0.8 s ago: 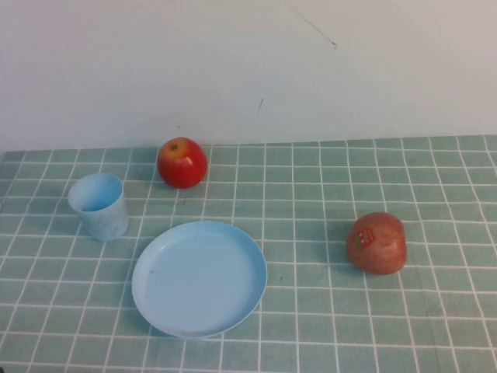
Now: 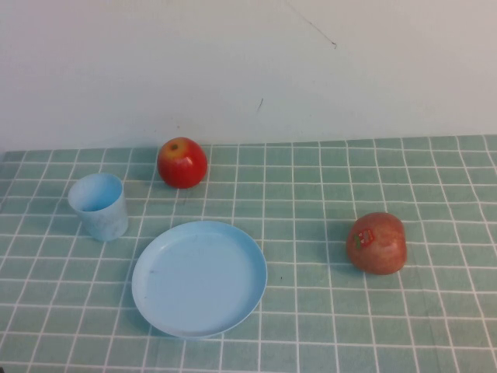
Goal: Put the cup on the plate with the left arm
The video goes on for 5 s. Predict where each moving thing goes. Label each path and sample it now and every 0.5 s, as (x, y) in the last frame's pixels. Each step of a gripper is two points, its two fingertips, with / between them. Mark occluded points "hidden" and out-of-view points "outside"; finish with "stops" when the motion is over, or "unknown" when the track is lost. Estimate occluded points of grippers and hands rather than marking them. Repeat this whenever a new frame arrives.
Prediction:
light blue cup: (99, 207) (99, 207) (99, 207) (99, 207) (99, 207) (99, 207) (99, 207) (99, 207) (105, 184) (124, 165) (180, 226)
robot's left gripper: outside outside outside outside outside outside (16, 168)/(34, 165) (42, 183)/(74, 181) (78, 215)/(86, 215) (107, 140)/(108, 140) (176, 217)/(177, 217)

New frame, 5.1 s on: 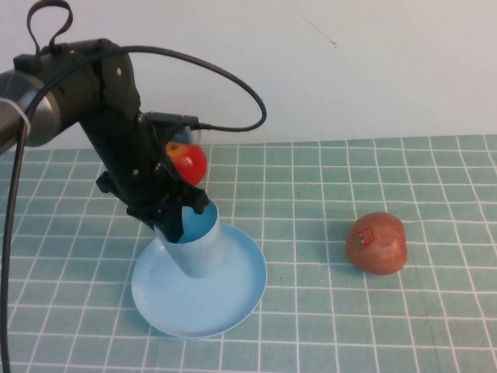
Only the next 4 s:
light blue cup: (191, 238) (189, 253) (193, 256) stops
robot's left gripper: (172, 234)/(173, 234) (170, 247)/(174, 248) (156, 201)/(164, 204) (102, 91)/(102, 91) outside outside outside outside outside

